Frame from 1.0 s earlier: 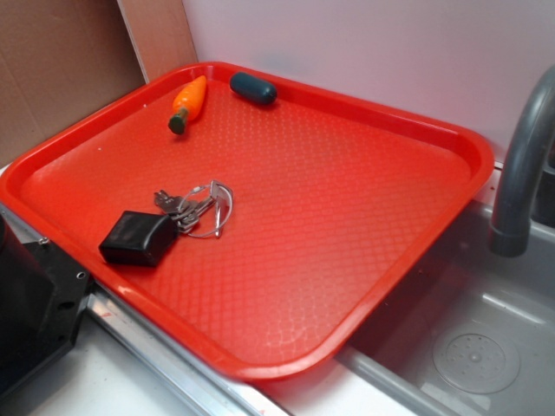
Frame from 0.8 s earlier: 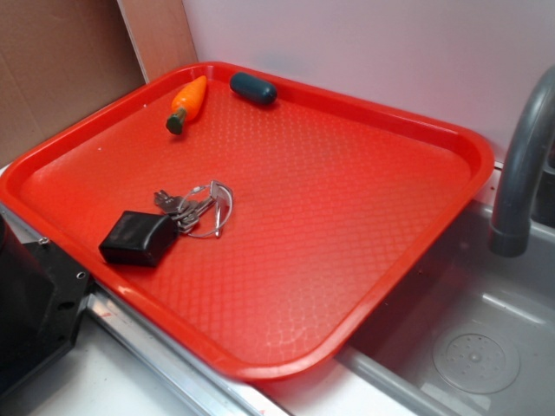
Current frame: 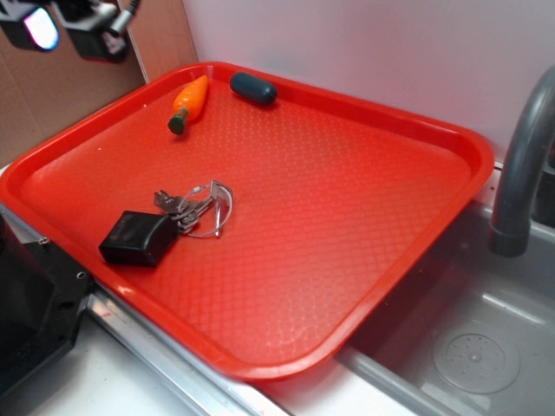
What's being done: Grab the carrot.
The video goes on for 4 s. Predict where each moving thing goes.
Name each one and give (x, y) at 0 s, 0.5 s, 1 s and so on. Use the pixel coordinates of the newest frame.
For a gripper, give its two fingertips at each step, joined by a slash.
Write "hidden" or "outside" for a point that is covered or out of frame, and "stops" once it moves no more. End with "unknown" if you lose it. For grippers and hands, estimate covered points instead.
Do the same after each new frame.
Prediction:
orange toy carrot: (188, 103) (188, 103) (188, 103) (189, 103) (195, 101) (189, 102) (165, 107) (93, 42) hidden
robot's right gripper: (53, 46)/(111, 54) (108, 89)/(162, 91) (145, 105)/(198, 106) (168, 127)/(219, 129) (177, 122)/(220, 125) (178, 124)/(209, 125) (163, 127)/(194, 129) (116, 78)/(145, 83) outside

